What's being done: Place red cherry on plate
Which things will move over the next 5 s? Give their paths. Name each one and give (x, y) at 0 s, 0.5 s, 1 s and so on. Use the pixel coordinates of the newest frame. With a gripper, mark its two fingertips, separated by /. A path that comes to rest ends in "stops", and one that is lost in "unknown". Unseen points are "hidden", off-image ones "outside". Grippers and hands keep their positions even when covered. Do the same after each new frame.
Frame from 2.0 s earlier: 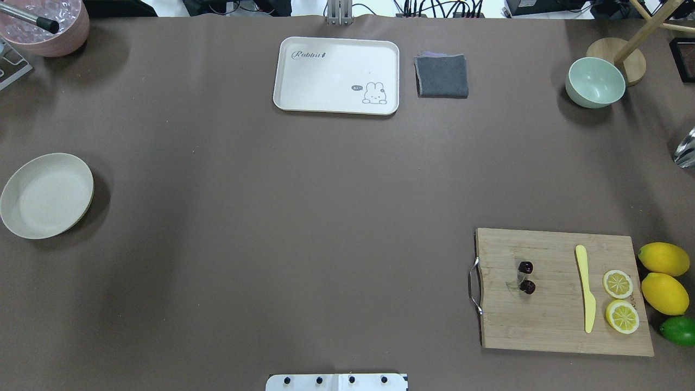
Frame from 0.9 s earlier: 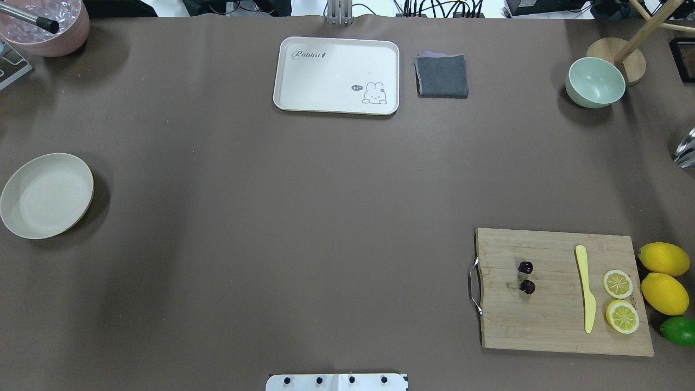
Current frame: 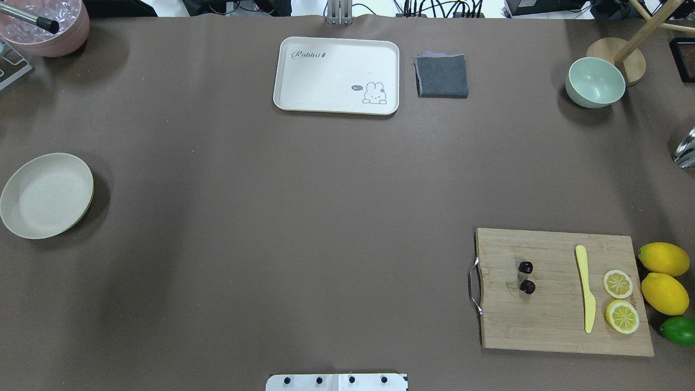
round cream plate: (47, 195) (47, 195) (47, 195) (47, 195) (47, 195) (47, 195) (49, 195) (53, 195) (57, 195) (97, 172) (157, 135)
robot's left gripper: outside outside outside outside outside/(13, 147) outside/(20, 165) outside/(24, 181) outside/(26, 188) (15, 187)/(17, 187) (25, 162)/(27, 162) (83, 116)/(84, 116)

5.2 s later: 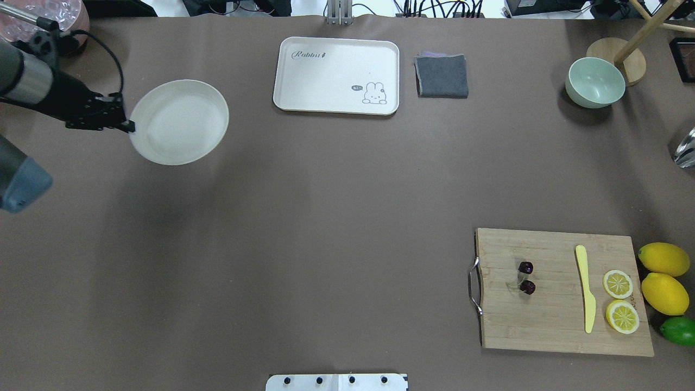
round cream plate: (179, 122) (260, 158) (326, 195) (328, 202) stops
pair of dark red cherries: (527, 277) (527, 277) (527, 277) (527, 277) (527, 277) (527, 277) (527, 277) (524, 274) (495, 256) (444, 231) (387, 211)
robot's left gripper: (129, 127)/(130, 127) (232, 163)/(233, 163) (278, 203)/(280, 203) (275, 208)/(289, 203) (233, 156)/(271, 146) (210, 133)/(249, 126) (200, 130)/(240, 124) (198, 131)/(237, 125) (181, 121)/(221, 117) (117, 107)/(159, 104) (38, 90)/(83, 87)
robot's right gripper: outside (693, 122)/outside (605, 115)/(648, 114) (527, 148)/(571, 146) (514, 210)/(557, 209) (514, 252)/(555, 251) (511, 268)/(551, 266) (520, 267)/(531, 267) (502, 247)/(511, 247) (432, 218)/(442, 218) (367, 191)/(376, 191)

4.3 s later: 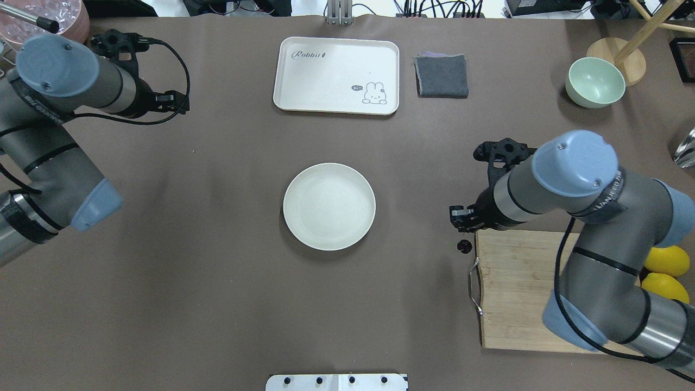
pair of dark red cherries: (464, 238) (407, 218) (351, 198) (336, 220) (332, 225) stops
robot's left gripper: (141, 111)/(182, 109) (68, 96)/(111, 92) outside/(46, 80) outside/(39, 83) outside/(32, 86) outside/(3, 75) outside outside outside outside outside
robot's right gripper: (460, 227)/(469, 227) (384, 200)/(394, 200) (347, 189)/(355, 189) (331, 211)/(340, 210) (323, 193)/(356, 193) (418, 151)/(459, 150) (575, 129)/(614, 122) outside outside outside outside

